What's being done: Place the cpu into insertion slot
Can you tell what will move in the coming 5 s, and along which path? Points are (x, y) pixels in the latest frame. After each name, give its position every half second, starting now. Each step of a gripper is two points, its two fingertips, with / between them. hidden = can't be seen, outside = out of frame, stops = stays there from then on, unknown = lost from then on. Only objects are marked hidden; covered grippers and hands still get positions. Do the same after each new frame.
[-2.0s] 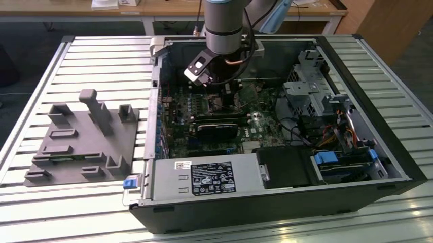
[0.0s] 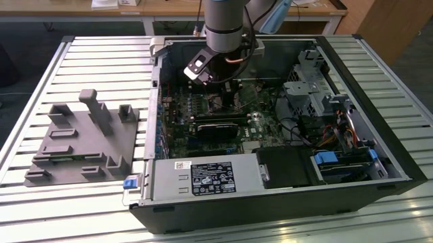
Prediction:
gripper: (226, 109)/(223, 96) (226, 108)/(223, 95) (225, 106)/(223, 98) (224, 104)/(223, 100) (224, 102)/(224, 101) (224, 101)/(224, 101) (224, 101)/(224, 101) (224, 100)/(224, 100) (224, 98)/(224, 98) (225, 95)/(225, 95) (225, 91)/(225, 91)

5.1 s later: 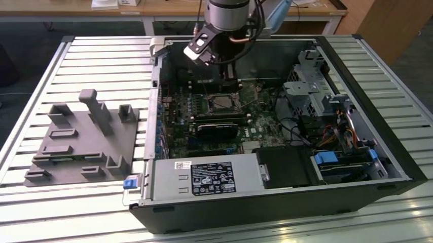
gripper: (225, 90)/(225, 90) (226, 85)/(226, 85) (226, 86)/(226, 86) (226, 87)/(226, 87) (231, 87)/(231, 87) (235, 87)/(235, 87) (239, 88)/(239, 87) (241, 88)/(241, 88) (244, 88)/(244, 88) stops

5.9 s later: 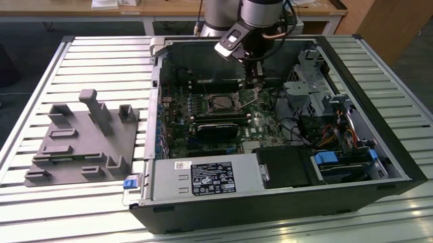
gripper: (249, 88)/(249, 88) (250, 88)/(250, 88) (251, 88)/(251, 88) (251, 88)/(251, 88) (253, 88)/(253, 88) (256, 88)/(256, 88) (257, 89)/(257, 89) (259, 89)/(259, 89) (260, 89)/(260, 89) (263, 89)/(263, 89) (264, 90)/(264, 90)

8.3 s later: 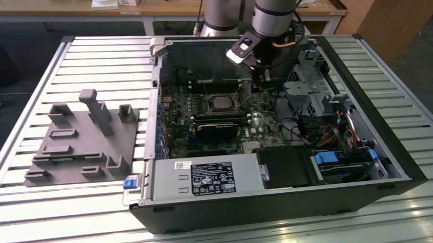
metal CPU socket cover: (243, 94) (242, 93) (240, 93) (239, 92) (238, 92) (237, 92) (236, 92) (235, 92) (233, 92) (232, 92) (230, 93)
gripper: (254, 92)/(254, 92) (253, 92)/(253, 92) (251, 92)/(251, 92) (249, 92)/(249, 92) (247, 93)/(247, 93) (245, 93)/(245, 93) (243, 93)/(243, 93) (241, 94)/(241, 93) (240, 94)/(240, 94) (239, 95)/(239, 95) (236, 96)/(236, 96)

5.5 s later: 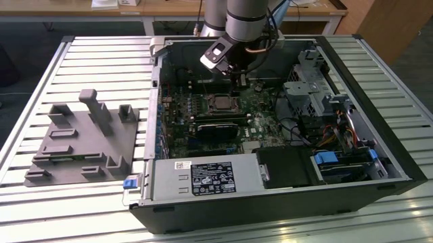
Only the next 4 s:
metal CPU socket cover: (228, 94) (225, 96) (224, 98) (223, 99) stops
gripper: (234, 96)/(234, 96) (231, 97)/(231, 97) (227, 99)/(227, 98) (222, 99)/(222, 99) (219, 101)/(219, 100) stops

